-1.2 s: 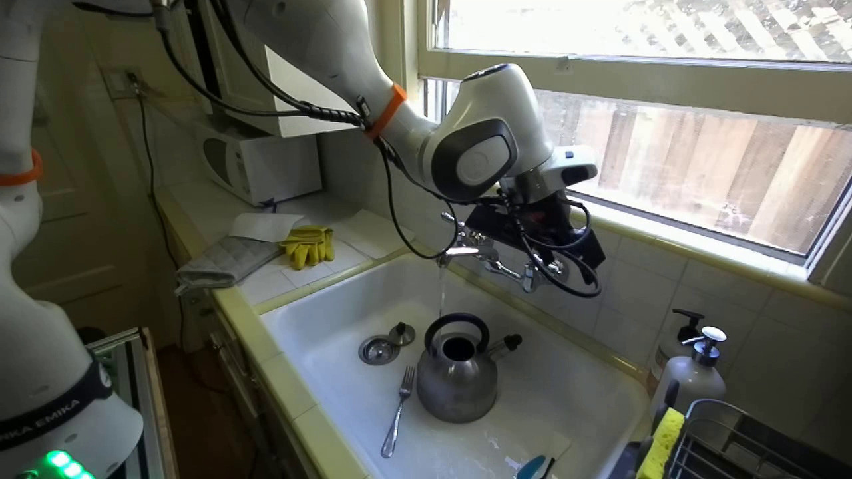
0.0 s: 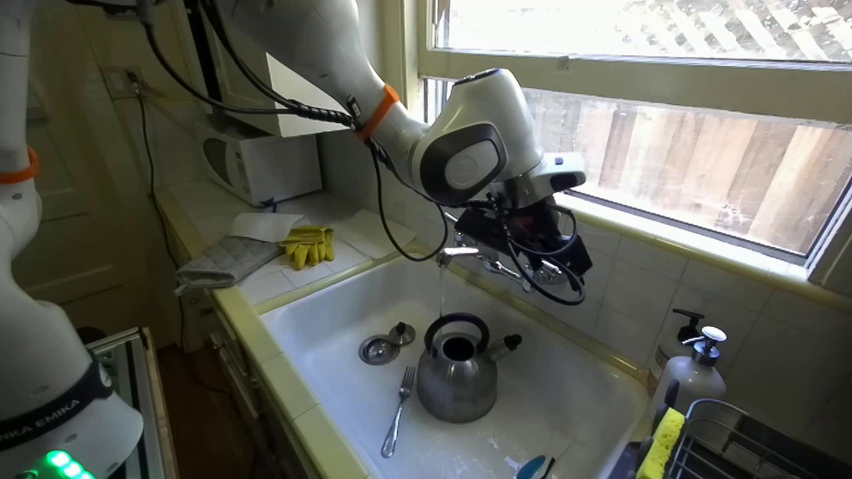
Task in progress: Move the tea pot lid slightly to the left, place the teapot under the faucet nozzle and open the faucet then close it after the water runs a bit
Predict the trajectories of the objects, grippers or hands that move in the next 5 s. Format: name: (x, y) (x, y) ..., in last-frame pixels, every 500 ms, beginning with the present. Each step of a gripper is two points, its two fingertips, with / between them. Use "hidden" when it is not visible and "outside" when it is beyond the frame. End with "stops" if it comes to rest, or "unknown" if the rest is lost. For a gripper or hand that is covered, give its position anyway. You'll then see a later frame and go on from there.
gripper: (578, 287)/(540, 270) (578, 287)/(540, 270) (578, 287)/(540, 270) (566, 285)/(529, 267) (532, 284)/(497, 261) (521, 288)/(485, 261) (522, 290)/(486, 263) (523, 290)/(487, 263) (551, 285)/(513, 263) (578, 293)/(539, 275) (588, 297)/(549, 279)

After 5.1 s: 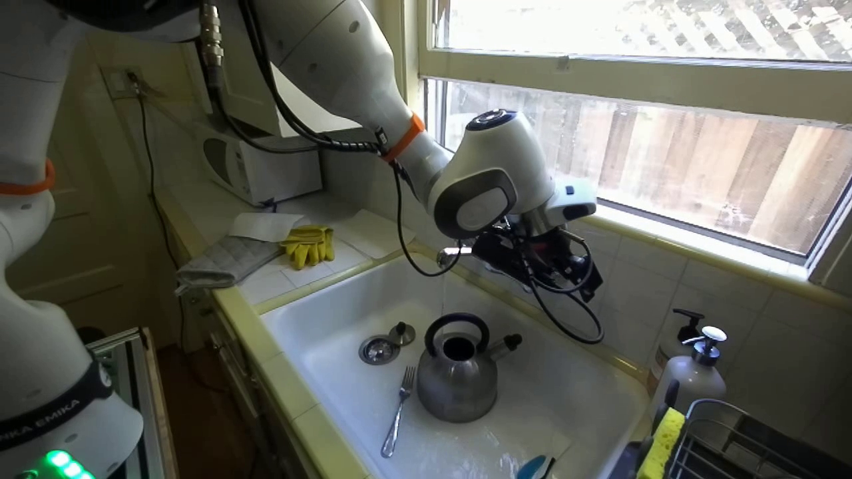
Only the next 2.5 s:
gripper: (588, 298)/(550, 279) (591, 302)/(557, 278) (608, 307)/(570, 284) (550, 291)/(515, 269) (501, 294)/(467, 270) (473, 294)/(438, 271)

